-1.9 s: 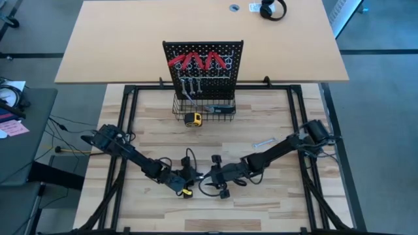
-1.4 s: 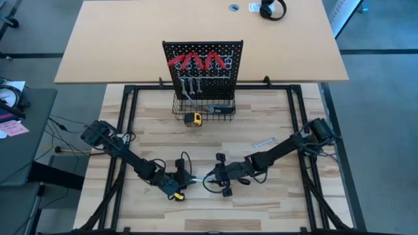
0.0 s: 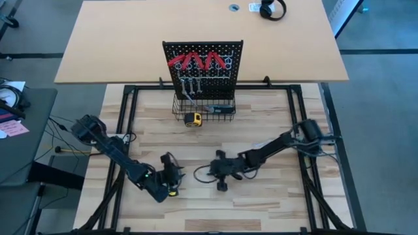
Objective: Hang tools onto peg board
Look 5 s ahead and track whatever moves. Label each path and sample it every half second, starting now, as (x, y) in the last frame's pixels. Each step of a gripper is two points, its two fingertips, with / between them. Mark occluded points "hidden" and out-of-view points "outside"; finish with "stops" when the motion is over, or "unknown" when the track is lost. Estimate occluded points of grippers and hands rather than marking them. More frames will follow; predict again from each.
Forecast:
small silver wrench: (209, 171) (209, 127) (211, 105) (210, 91) (204, 92) (202, 93) (204, 90) (207, 87) stops
robot's right gripper: (206, 175)/(206, 175) (208, 131)/(208, 130) (206, 101)/(206, 101) (207, 96)/(207, 96) (197, 98)/(197, 98) (200, 96)/(200, 96) (203, 91)/(203, 91) (204, 90)/(204, 90) (205, 90)/(205, 90) (202, 93)/(206, 93) (200, 99)/(204, 97)

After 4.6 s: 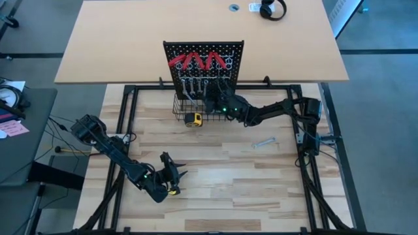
large silver wrench: (264, 143) (264, 143) (264, 143) (264, 143) (263, 144) (256, 147) (237, 160) (228, 167) (224, 164) stops
robot's left gripper: (186, 166)/(187, 172) (186, 166)/(187, 172) (186, 166)/(187, 172) (186, 167)/(187, 173) (186, 166)/(188, 171) (187, 166)/(189, 171) (187, 166)/(189, 171) (187, 167)/(188, 172) (189, 168)/(191, 173) (202, 174)/(203, 179) (217, 176)/(218, 181)
robot's right gripper: (201, 95)/(205, 94) (200, 100)/(205, 98) (217, 105)/(222, 99) (242, 151)/(242, 141) (255, 152)/(257, 144) (250, 153)/(252, 146) (224, 173)/(224, 165) (229, 170)/(227, 162) (224, 167)/(223, 165) (219, 167)/(218, 167) (227, 169)/(226, 166)

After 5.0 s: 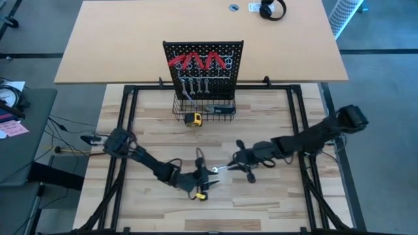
large silver wrench: (224, 167) (225, 166) (225, 165) (226, 163) (223, 161) (222, 160) (222, 159) hidden hidden hidden hidden
robot's left gripper: (217, 176)/(218, 181) (234, 158)/(236, 167) (236, 162)/(236, 168) (236, 165)/(236, 168) (239, 167)/(239, 167) (233, 176)/(233, 177) (232, 164)/(229, 173) (226, 166)/(224, 171) (222, 166)/(221, 170) (223, 166)/(222, 168) (226, 172)/(226, 172)
robot's right gripper: (227, 169)/(226, 166) (247, 187)/(246, 183) (246, 186)/(246, 182) (246, 187)/(246, 183) (248, 187)/(248, 183) (240, 186)/(240, 182) (243, 189)/(243, 185) (243, 188)/(243, 185) (243, 189)/(243, 185) (243, 189)/(243, 185) (246, 193)/(246, 189)

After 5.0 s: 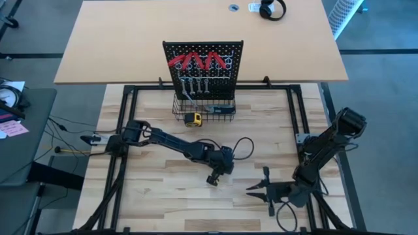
large silver wrench: hidden hidden hidden hidden (223, 160) (224, 161) (225, 163) (224, 165) (222, 167) (220, 170) (219, 173)
robot's left gripper: (226, 172)/(226, 172) (231, 182)/(231, 182) (229, 172)/(227, 176) (230, 176)/(230, 176) (229, 178)/(229, 178) (226, 172)/(226, 172) (222, 177)/(222, 177) stops
robot's right gripper: (246, 193)/(246, 189) (248, 192)/(247, 189) (247, 192)/(247, 188) (247, 192)/(247, 188) (247, 192)/(247, 188) (247, 192)/(247, 188) (236, 177)/(236, 172) (230, 167)/(225, 158) (231, 169)/(228, 165) (229, 168)/(229, 168) (225, 168)/(225, 167)

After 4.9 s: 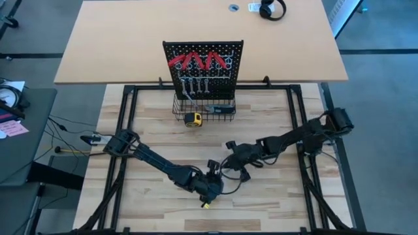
large silver wrench: (219, 174) (222, 173) (226, 172) (229, 171) (229, 172) (228, 174) (228, 178) stops
robot's left gripper: (222, 180)/(222, 180) (219, 177)/(219, 177) (217, 179)/(217, 179) (217, 179)/(217, 179) (218, 179)/(218, 179) (218, 177)/(218, 177) (219, 172)/(219, 172) (220, 171)/(220, 171) (222, 174)/(222, 174) (222, 174)/(222, 174) (220, 170)/(220, 170)
robot's right gripper: (224, 168)/(223, 168) (232, 174)/(231, 173) (244, 169)/(244, 168) (243, 162)/(242, 159) (239, 170)/(238, 164) (241, 183)/(239, 176) (241, 185)/(239, 178) (238, 185)/(237, 180) (238, 186)/(237, 180) (241, 192)/(239, 186) (240, 192)/(238, 186)

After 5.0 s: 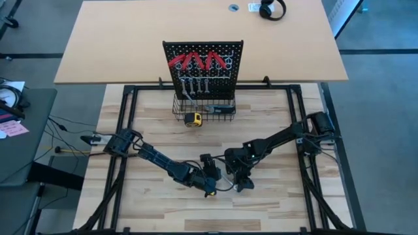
robot's right gripper: (240, 192)/(238, 186) (234, 194)/(233, 187) (230, 192)/(231, 186) (231, 195)/(233, 189) (226, 193)/(229, 188) (226, 184)/(226, 184) (227, 186)/(227, 184) (218, 195)/(218, 193) (227, 190)/(227, 190) (236, 179)/(236, 178) (236, 180)/(239, 172)

